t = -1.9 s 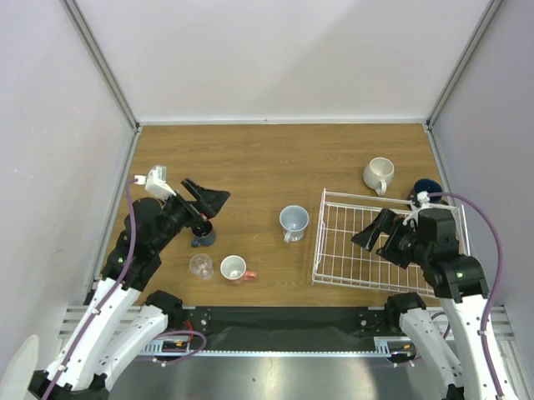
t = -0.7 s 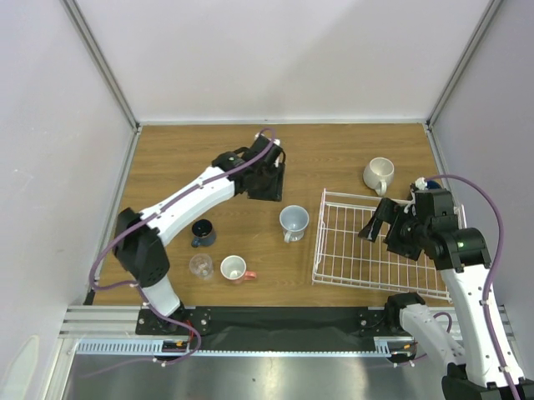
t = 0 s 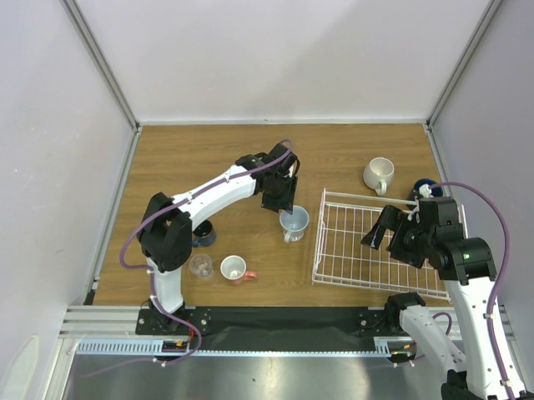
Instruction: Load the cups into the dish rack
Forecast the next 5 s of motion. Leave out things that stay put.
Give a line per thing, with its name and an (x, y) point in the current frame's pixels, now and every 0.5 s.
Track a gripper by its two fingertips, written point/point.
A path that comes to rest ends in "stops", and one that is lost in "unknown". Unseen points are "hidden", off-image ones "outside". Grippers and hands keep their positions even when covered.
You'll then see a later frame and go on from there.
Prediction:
pale blue footed mug: (294, 223) (294, 223) (287, 220) (290, 179) (311, 156) (324, 152) (330, 148) (331, 144) (328, 146) (337, 173) (347, 207)
robot's left gripper: (279, 211)/(291, 213) (282, 221)/(286, 221) (275, 218)/(276, 218) (270, 174)/(271, 173) (306, 156)/(306, 155) (323, 151)/(322, 151) (326, 147)/(326, 146) (327, 145)/(326, 145) (323, 153)/(323, 145) (251, 180)/(269, 166) (238, 192)/(259, 178)
robot's right gripper: (363, 241)/(391, 253) (364, 243)/(392, 255) (362, 244)/(389, 257) (355, 239)/(380, 252) (342, 210)/(358, 216) (346, 174)/(348, 177) (337, 163)/(337, 168) (319, 166)/(320, 169) (318, 171)/(318, 172) (349, 193)/(351, 194) (354, 235)/(357, 235)

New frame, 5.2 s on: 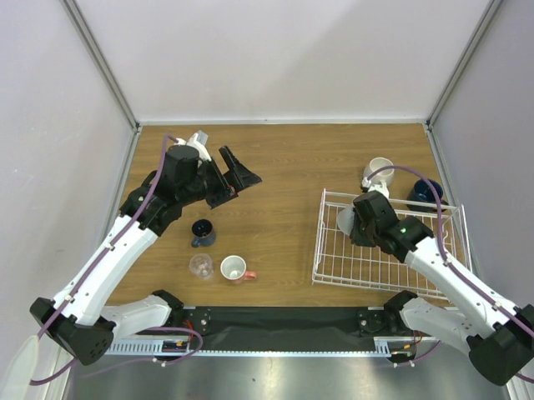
pale blue footed mug: (350, 221) (339, 216) (338, 215) (336, 215) (336, 215) hidden (339, 212) stops
small dark blue mug: (203, 233) (203, 233) (203, 233) (203, 233) (203, 233) (203, 233) (203, 233) (203, 233) (203, 232) (201, 231) (226, 200)
robot's left gripper: (237, 193)/(259, 179) (235, 193)/(256, 179) (231, 192)/(252, 177) (229, 193)/(250, 177) (229, 193)/(249, 177) (222, 198)/(244, 184) (196, 218)/(224, 208) (202, 226)/(221, 220) (205, 229)/(221, 224) (209, 228)/(215, 227) (222, 201)/(222, 201)
robot's right gripper: (353, 235)/(356, 236) (343, 229)/(346, 229) (339, 228)/(342, 228) (339, 232)/(341, 232) (333, 231)/(344, 231) (339, 224)/(351, 224) (351, 227)/(365, 229) (357, 230)/(370, 232) (358, 232)/(371, 234) (359, 232)/(372, 235) (354, 233)/(373, 236)

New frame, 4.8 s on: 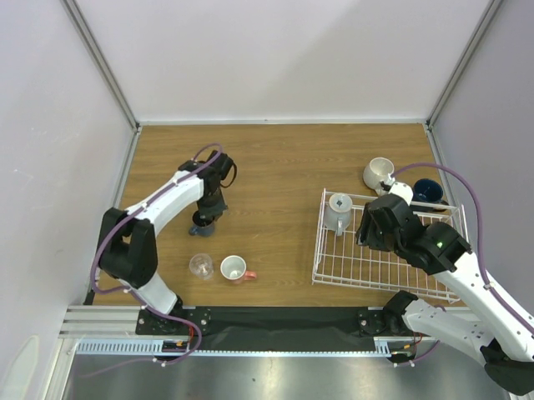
small dark blue mug: (203, 223) (262, 164) (313, 167) (327, 168) (334, 172) (334, 173) (332, 176) (333, 177) (338, 182) (370, 198) (370, 215)
robot's left gripper: (213, 219)/(213, 219) (261, 160)/(261, 160) (302, 159)/(302, 159) (314, 160)/(314, 160) (321, 164)/(321, 164) (321, 165)/(321, 165) (321, 172)/(321, 172) (319, 168)/(319, 168) (315, 193)/(295, 170) (271, 196)/(283, 174) (258, 216)/(272, 199)
robot's right gripper: (358, 233)/(374, 236) (334, 228)/(357, 229) (298, 217)/(316, 209) (310, 205)/(321, 196) (312, 207)/(325, 198) (316, 210)/(331, 201) (317, 206)/(330, 198) (321, 196)/(323, 195) (325, 203)/(327, 203) (366, 215)/(369, 216) (368, 231)/(372, 231)

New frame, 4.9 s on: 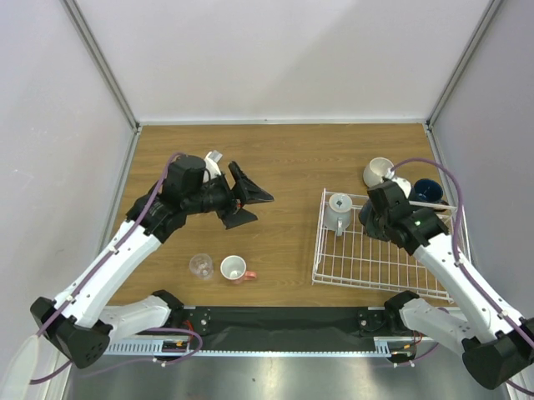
robot's left gripper: (257, 216)/(272, 198) (260, 217)/(275, 200) (257, 218)/(273, 206) (257, 219)/(273, 206) (257, 219)/(273, 206) (249, 226)/(265, 216) (237, 249)/(257, 248) (232, 257)/(251, 254) (235, 264)/(252, 257) (237, 267)/(250, 260) (240, 271)/(246, 267)
robot's right gripper: (368, 228)/(372, 229) (363, 231)/(367, 231) (365, 236)/(368, 236) (363, 232)/(366, 232) (356, 231)/(372, 233) (351, 229)/(374, 235) (360, 219)/(385, 228) (363, 220)/(387, 230) (365, 222)/(390, 232) stops

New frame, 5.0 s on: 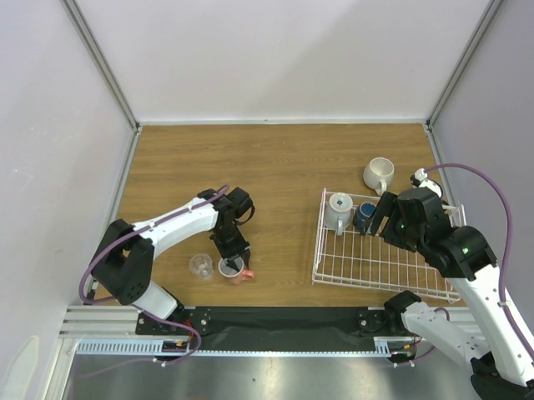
pink mug with white interior: (234, 269) (242, 250) (278, 213) (299, 189) (303, 184) (306, 181) (318, 184) (366, 198) hidden hidden hidden
robot's left gripper: (240, 271)/(246, 267) (252, 247)/(254, 246) (286, 198)/(287, 197) (301, 192)/(301, 192) (302, 189)/(303, 189) (308, 187)/(309, 187) (302, 185)/(314, 188) (250, 177)/(271, 174) (240, 184)/(263, 180) (236, 189)/(260, 184) (234, 195)/(259, 189)
robot's right gripper: (365, 223)/(390, 233) (362, 224)/(387, 233) (317, 219)/(337, 224) (301, 203)/(309, 214) (302, 196)/(304, 204) (301, 195)/(303, 201) (306, 196)/(307, 198) (343, 202)/(345, 203) (396, 234)/(399, 236) (390, 234)/(393, 236) (388, 234)/(391, 236)

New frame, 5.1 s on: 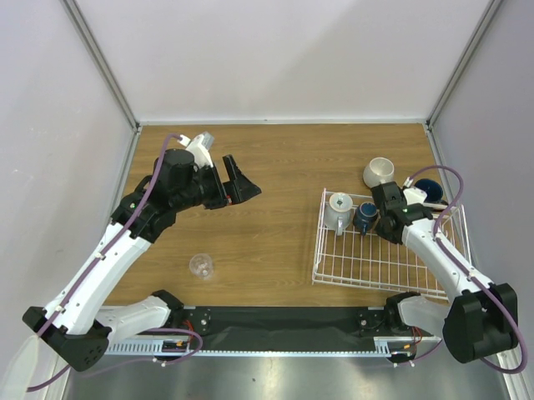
clear glass cup: (201, 266) (201, 266) (201, 266) (201, 266) (201, 266) (201, 266) (215, 247) (278, 190) (292, 186) (297, 195) (299, 196)
robot's left gripper: (235, 195)/(259, 190) (235, 196)/(259, 190) (235, 198)/(259, 192) (197, 249)/(226, 239) (198, 262)/(220, 252) (203, 263)/(215, 258) (220, 246)/(220, 246) (272, 184)/(272, 184) (280, 184)/(280, 184) (285, 190)/(285, 190) (289, 194)/(287, 190)
robot's right gripper: (388, 234)/(391, 236) (383, 232)/(394, 237) (381, 231)/(398, 241) (383, 218)/(402, 230) (384, 216)/(404, 229) (380, 211)/(401, 223) (354, 205)/(380, 216) (328, 192)/(344, 201) (316, 192)/(326, 196) (304, 192)/(310, 194) (303, 192)/(306, 194)

